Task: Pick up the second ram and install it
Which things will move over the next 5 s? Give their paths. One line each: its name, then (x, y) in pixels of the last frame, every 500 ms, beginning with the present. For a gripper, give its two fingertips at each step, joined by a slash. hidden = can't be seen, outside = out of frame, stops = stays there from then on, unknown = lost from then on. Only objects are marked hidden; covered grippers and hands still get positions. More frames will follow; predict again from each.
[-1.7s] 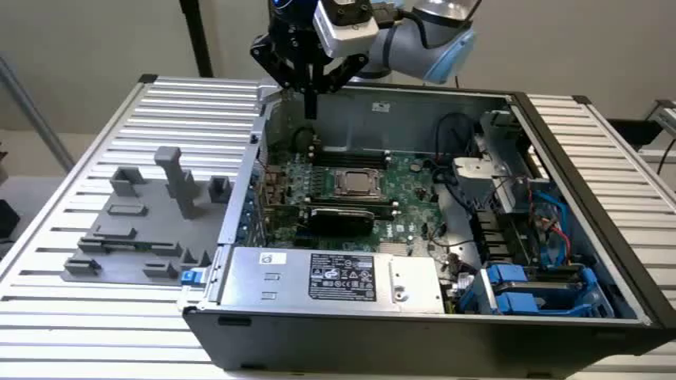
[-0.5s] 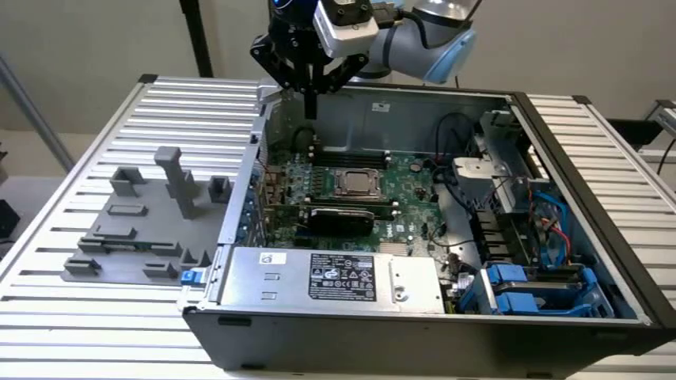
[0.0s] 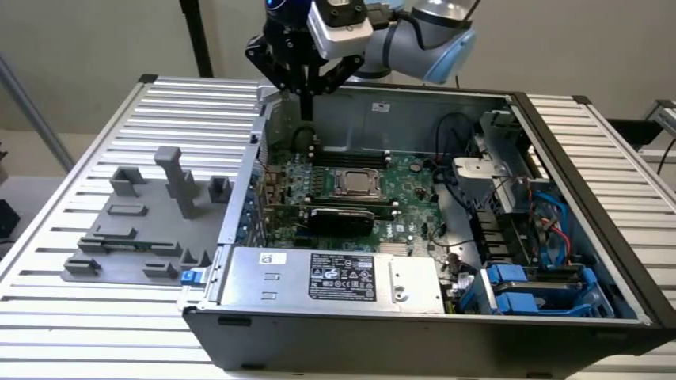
black two-finger gripper: (304, 119)/(311, 119) (288, 125)/(294, 125) (269, 131)/(276, 130) (250, 136)/(257, 135) (230, 139)/(236, 138) (210, 141)/(216, 140) (191, 143)/(197, 142) (172, 145)/(178, 144) (154, 147)/(160, 146) (136, 150)/(143, 148) (119, 153)/(125, 150)

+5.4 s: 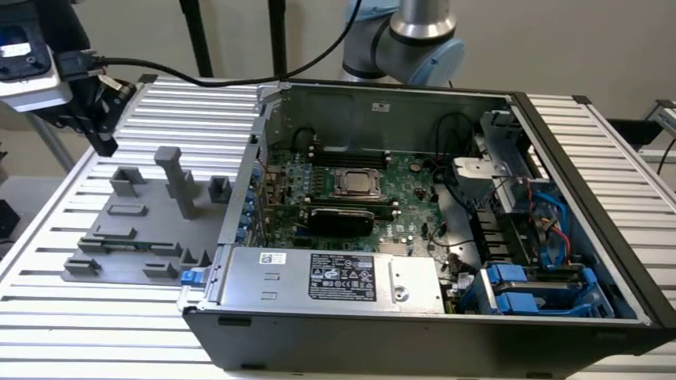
black two-finger gripper: (105, 155)/(111, 152) (100, 156)/(106, 153) (96, 156)/(102, 153) (91, 157)/(97, 154) (87, 157)/(93, 154) (86, 158)/(93, 155) (86, 159)/(92, 157) stops

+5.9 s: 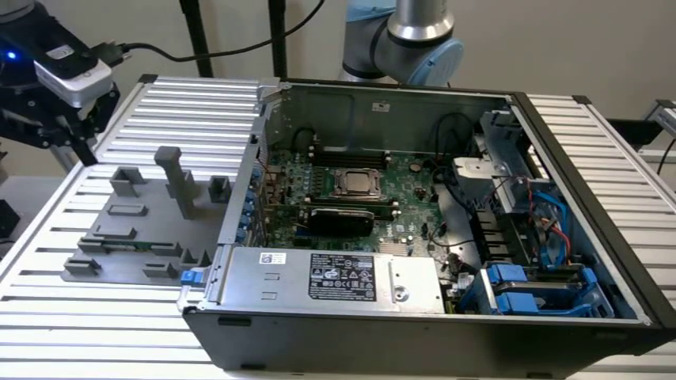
black two-finger gripper: (88, 165)/(94, 163) (88, 166)/(95, 164) (89, 168)/(96, 165) (90, 169)/(96, 166) (91, 171)/(97, 168) (91, 173)/(98, 169) (92, 174)/(98, 171) (92, 177)/(99, 173) (93, 179)/(99, 175) stops

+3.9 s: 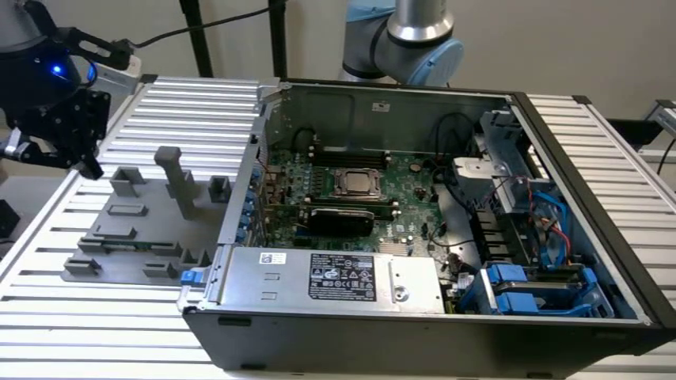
black two-finger gripper: (93, 178)/(99, 174) (94, 180)/(99, 176) (94, 183)/(99, 178) (96, 186)/(101, 181) (100, 189)/(104, 184) (103, 193)/(108, 187) (103, 201)/(112, 189) (104, 208)/(115, 192) (106, 216)/(117, 198) (108, 222)/(118, 204) (110, 227)/(121, 210)

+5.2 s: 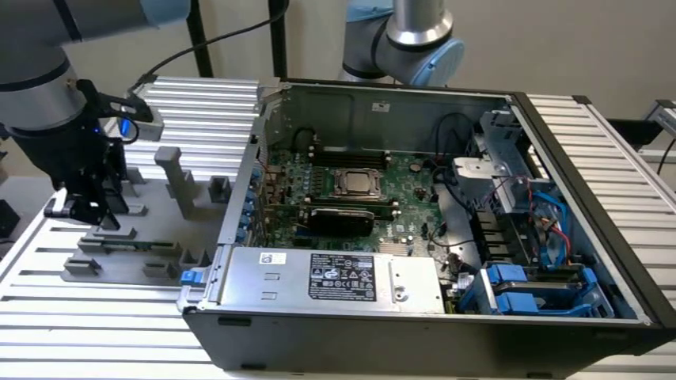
black two-finger gripper: (111, 229)/(121, 212) (114, 233)/(124, 216) (117, 237)/(127, 220) (121, 241)/(130, 224) (123, 245)/(133, 228) (125, 247)/(134, 230) (127, 249)/(136, 233) (128, 252)/(137, 235) (129, 252)/(137, 236) (131, 249)/(135, 239) (132, 247)/(134, 242)

